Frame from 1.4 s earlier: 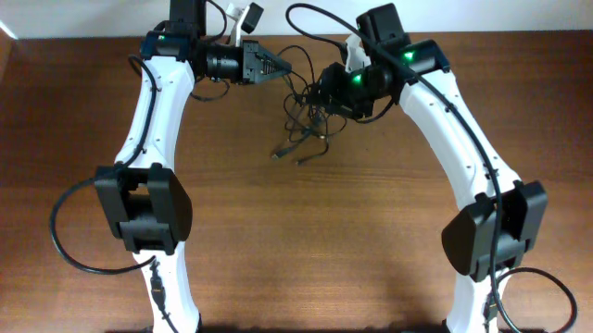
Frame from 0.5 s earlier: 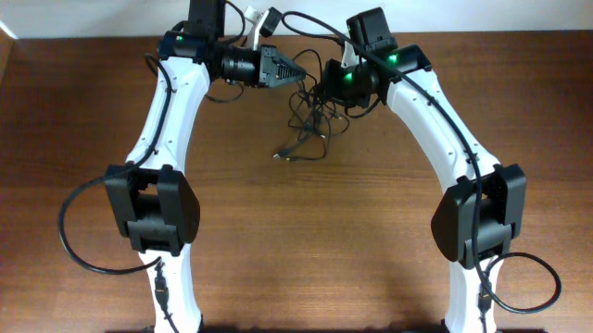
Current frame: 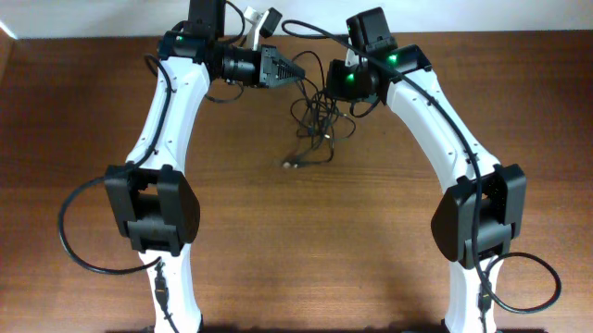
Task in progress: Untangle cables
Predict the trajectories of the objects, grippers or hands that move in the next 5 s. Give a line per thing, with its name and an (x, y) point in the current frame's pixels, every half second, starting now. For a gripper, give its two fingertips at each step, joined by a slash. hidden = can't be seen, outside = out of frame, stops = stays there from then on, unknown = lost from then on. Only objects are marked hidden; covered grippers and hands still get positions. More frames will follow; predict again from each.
black cable with silver plugs: (314, 107) (300, 115) (286, 123) (291, 110) (298, 88) (311, 85) (333, 91) (355, 96) (357, 97) (294, 110) (309, 110)
thin black cable: (320, 129) (304, 136) (288, 142) (292, 134) (302, 121) (317, 118) (338, 118) (361, 118) (369, 125) (289, 142) (309, 143)
black cable with large USB plugs: (317, 121) (305, 129) (293, 136) (295, 124) (301, 109) (314, 106) (333, 106) (356, 107) (367, 113) (288, 131) (311, 130)
robot's left gripper: (304, 73)/(304, 73) (271, 87)/(277, 87) (226, 94)/(236, 95) (287, 77)/(292, 78) (309, 47)/(309, 47) (295, 47)/(295, 47) (318, 58)/(318, 58) (348, 73)/(349, 73) (335, 70)/(335, 70) (302, 75)/(303, 74) (316, 75)/(317, 75)
robot's right gripper: (331, 89)/(332, 89) (366, 75)/(366, 75) (450, 75)/(450, 75) (371, 95)/(394, 98) (342, 101)/(366, 103) (329, 65)/(351, 64) (318, 57)/(341, 58) (386, 59)/(401, 68) (424, 87)/(426, 88) (424, 93)/(441, 99) (319, 101)/(348, 105)

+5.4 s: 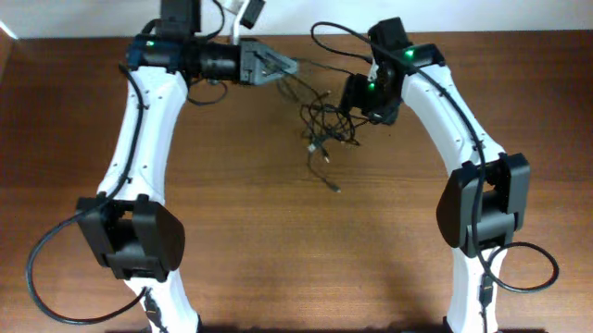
black cable with silver plugs: (317, 104) (301, 94) (279, 106) (257, 118) (256, 129) (264, 132) (284, 120) (291, 120) (293, 123) (281, 122) (272, 119)
thin black cable: (329, 137) (337, 122) (309, 134) (282, 146) (283, 150) (293, 154) (309, 153) (309, 154) (308, 157) (302, 155) (298, 154)
black cable with large USB plugs: (331, 123) (380, 88) (364, 99) (347, 111) (321, 125) (343, 118) (363, 137) (361, 147) (359, 148) (354, 144) (351, 141)
robot's left gripper: (297, 66)/(298, 66) (240, 62)/(241, 61) (218, 68)/(218, 68) (254, 75)/(254, 74) (275, 88)/(275, 88) (275, 88)/(275, 88) (299, 66)/(299, 66) (309, 59)/(309, 59) (311, 61)/(311, 61) (286, 60)/(286, 60) (268, 60)/(268, 60)
robot's right gripper: (344, 108)/(371, 118) (436, 125)/(457, 135) (415, 141)/(440, 148) (410, 94)/(453, 103) (348, 123)/(368, 122) (389, 74)/(388, 78) (372, 86)/(393, 94) (317, 89)/(352, 104) (312, 98)/(329, 104) (335, 101)/(335, 101) (315, 100)/(341, 109)

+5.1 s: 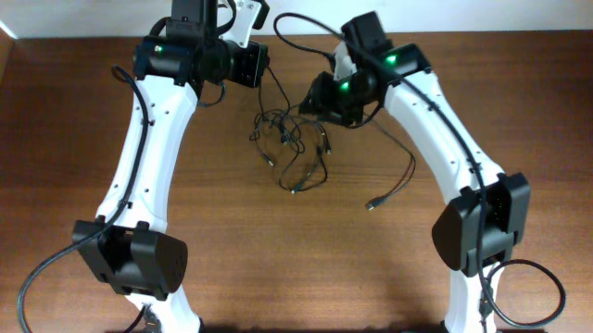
black cable with silver plugs: (272, 119) (272, 119) (279, 130) (324, 95) (259, 100) (166, 92) (91, 117) (47, 194) (31, 231) (51, 202) (57, 195)
thin black cable: (298, 154) (298, 154) (304, 165) (371, 120) (323, 130) (374, 156) (404, 172) stops
black cable with large USB plugs: (351, 141) (351, 141) (345, 148) (382, 111) (435, 135) (463, 165) (479, 184) stops
robot's left gripper: (268, 61)/(268, 61) (269, 63)/(269, 63) (272, 64)/(272, 64) (243, 60)/(243, 60) (142, 69)/(142, 69) (40, 73)/(40, 73) (23, 65)/(23, 65) outside outside outside (23, 199)/(6, 145)
robot's right gripper: (301, 110)/(318, 117) (304, 95)/(319, 110) (305, 114)/(305, 114) (397, 83)/(397, 84) (511, 109)/(511, 109) (581, 143)/(581, 143) (540, 130)/(540, 130) stops

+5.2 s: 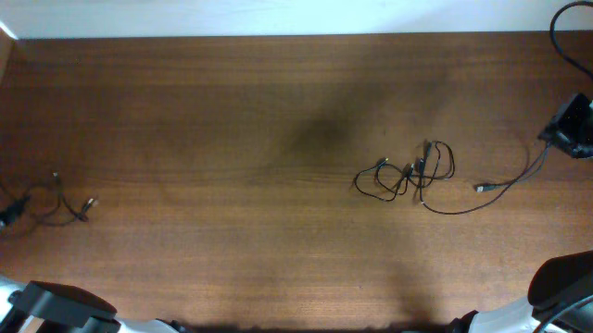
black cable with silver plugs: (51, 205) (44, 223) (42, 228) stops
thin black cable: (404, 176) (404, 176) (406, 178) (406, 178) (406, 178) (403, 186) (389, 178) (374, 171) (332, 153) (246, 117) (151, 114)
black cable with large USB plugs: (478, 184) (477, 185) (463, 183) (463, 184) (463, 184) (463, 183) (459, 177) (455, 171) (453, 172) (450, 180) (449, 183)
robot's left gripper: (27, 192)/outside (27, 143)/(27, 143) (202, 84)/(217, 77) (329, 118)/(344, 121) (375, 174)/(396, 187) (336, 162)/(336, 162) (273, 147)/(274, 147) (323, 153)/(342, 161) (268, 107)/(268, 107) (120, 73)/(120, 73) outside
robot's right gripper: (541, 134)/(541, 134) (538, 136)/(538, 136) (497, 125)/(497, 125) (497, 125)/(498, 125) (499, 129)/(499, 129) (500, 129)/(500, 130) (510, 133)/(510, 133) stops

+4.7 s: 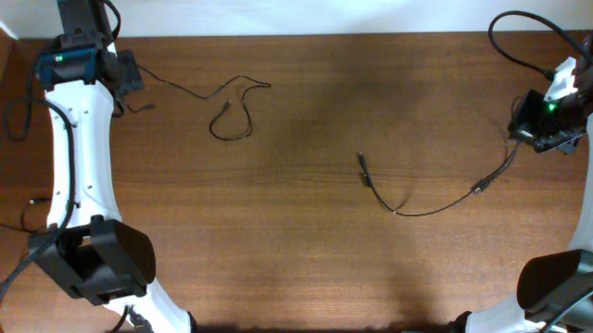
thin black cable: (211, 103) (110, 122) (43, 136) (41, 138) stops
black cable with large USB plugs: (449, 183) (449, 183) (449, 183) (439, 185) (427, 187) (420, 189) (421, 186) (365, 149) (289, 100) (130, 11) (119, 82)
robot's left gripper: (115, 81)/(115, 81) outside outside/(11, 83) (85, 53)/(132, 31) (222, 63)/(264, 57) (381, 132)/(414, 131) (406, 161)/(418, 160) (311, 78)/(311, 78) (302, 43)/(302, 43) outside (70, 66)/(115, 54)
robot's right gripper: (511, 134)/(511, 134) (511, 133)/(511, 134) (510, 133)/(511, 134) (398, 161)/(407, 163) (443, 105)/(485, 124) (480, 132)/(520, 157) (480, 132)/(520, 158) (480, 132)/(520, 158) (479, 135)/(519, 161) (479, 137)/(519, 163) (478, 139)/(518, 165)

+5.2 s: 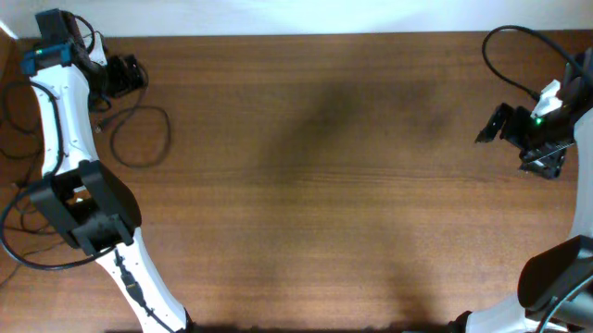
robot's left gripper: (107, 98)/(146, 81) (101, 54)/(126, 31) (130, 26)/(172, 11) (130, 26)/(172, 11) (130, 26)/(171, 11) (130, 26)/(171, 11) (130, 26)/(171, 11) (112, 51)/(165, 36) (148, 104)/(204, 108) (152, 186)/(206, 190) (161, 201)/(212, 205)
robot's right gripper: (478, 139)/(518, 165) (471, 145)/(510, 167) (525, 154)/(590, 175) (510, 167)/(572, 187) (473, 145)/(530, 150) (432, 199)/(479, 198) (425, 203)/(471, 199) stops

